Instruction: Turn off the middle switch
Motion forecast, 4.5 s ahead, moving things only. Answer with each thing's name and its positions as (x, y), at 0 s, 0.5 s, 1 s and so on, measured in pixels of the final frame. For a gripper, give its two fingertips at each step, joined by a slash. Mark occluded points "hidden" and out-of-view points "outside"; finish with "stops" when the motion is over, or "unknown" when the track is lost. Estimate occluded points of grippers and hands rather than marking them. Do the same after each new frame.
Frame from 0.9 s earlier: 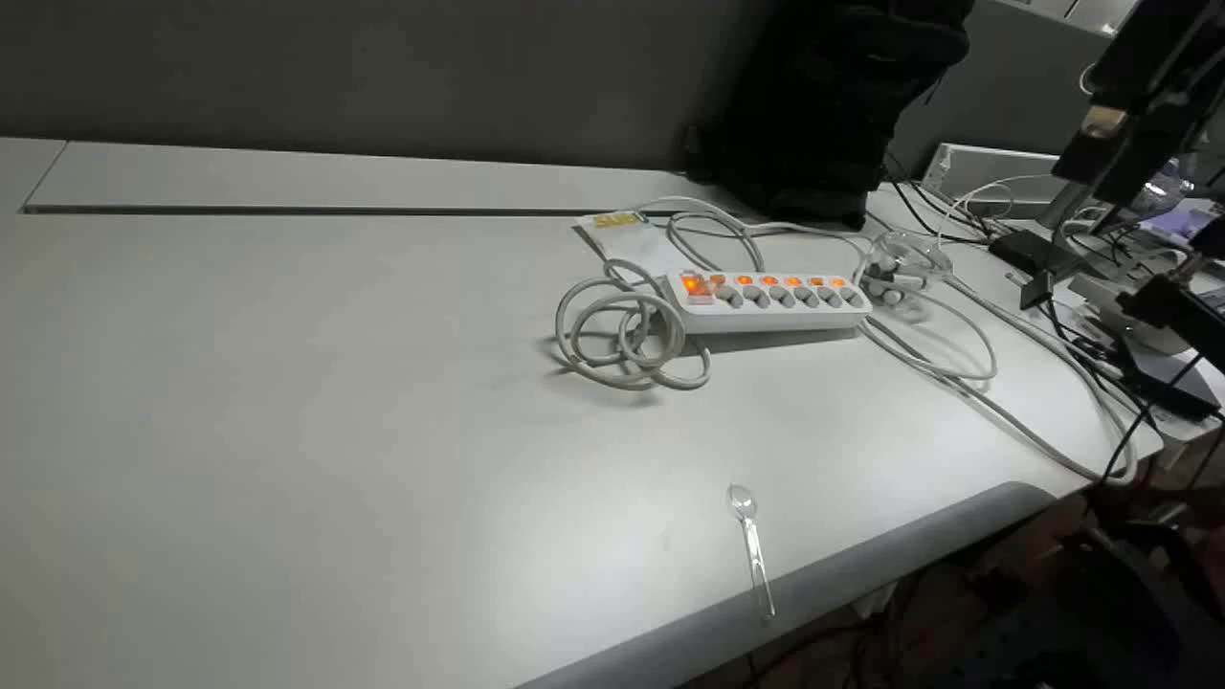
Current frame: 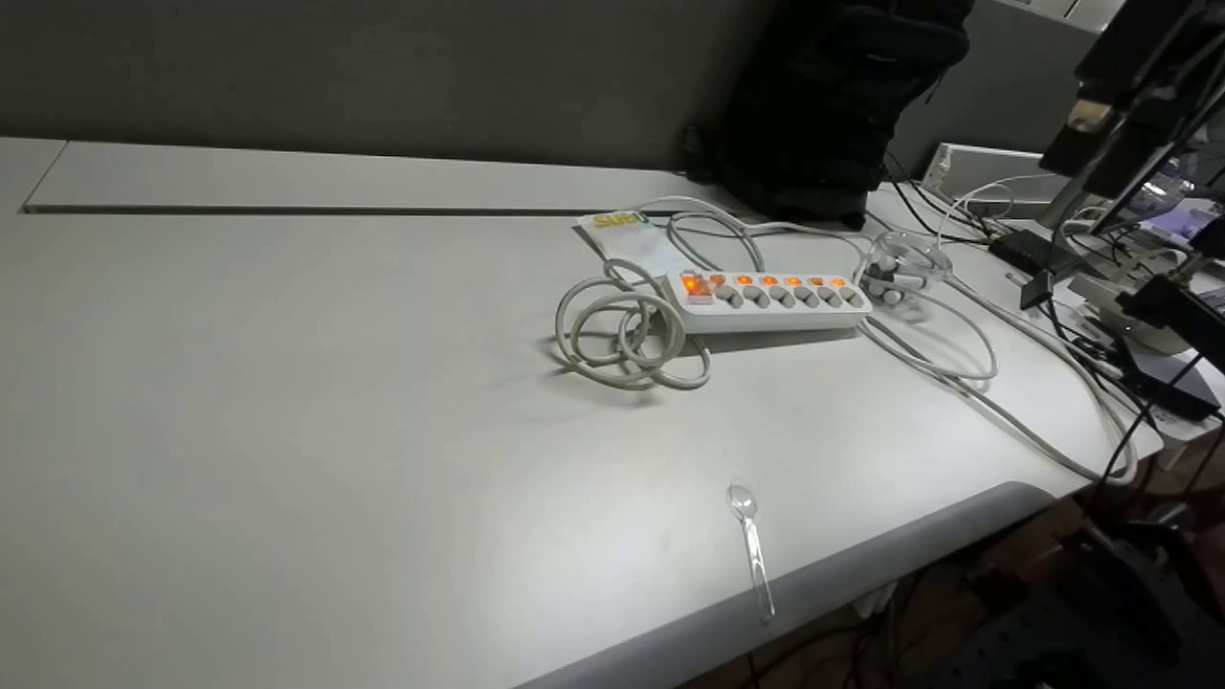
black robot gripper: (1045, 220)/(1101, 230) (945, 122)/(1005, 129) (892, 140)/(923, 145) (889, 156)/(899, 160) (877, 169)/(886, 173) (864, 183)/(874, 187) (830, 221)/(840, 224) (798, 250)/(808, 254) (778, 272)/(788, 276) (768, 279)/(778, 283)

